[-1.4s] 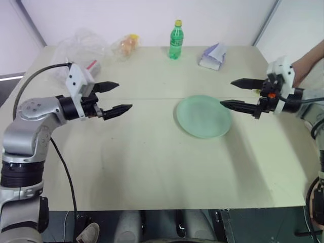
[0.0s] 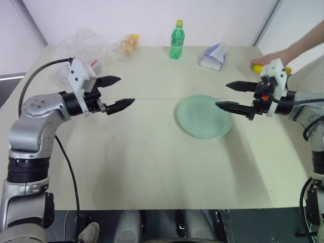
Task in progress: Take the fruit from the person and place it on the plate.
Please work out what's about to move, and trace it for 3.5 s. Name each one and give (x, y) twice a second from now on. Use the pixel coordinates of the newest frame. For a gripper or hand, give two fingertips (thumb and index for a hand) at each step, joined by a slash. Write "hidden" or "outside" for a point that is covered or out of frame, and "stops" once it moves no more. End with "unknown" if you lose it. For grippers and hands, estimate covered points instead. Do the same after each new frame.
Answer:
yellow banana: (271, 69) (174, 34) (149, 32) (145, 32) (168, 44) (199, 60) (206, 92) (205, 112)
left gripper: (121, 78)/(135, 99) (122, 78)/(136, 99) (124, 48)/(143, 66) (133, 40)/(154, 56) (164, 54)/(180, 63) (199, 71)/(209, 73) (211, 95)/(218, 95) (211, 110)/(217, 110)
right gripper: (225, 86)/(215, 104) (226, 85)/(215, 103) (222, 82)/(211, 100) (221, 80)/(210, 98) (229, 85)/(216, 103) (239, 91)/(225, 110) (247, 93)/(230, 113) (248, 92)/(230, 113)
human hand on the left: (261, 69)/(251, 66) (170, 15)/(175, 17) (142, 5)/(151, 11) (138, 4)/(149, 11) (190, 34)/(194, 38) (255, 72)/(251, 72) (268, 84)/(265, 79) (268, 86)/(266, 80)

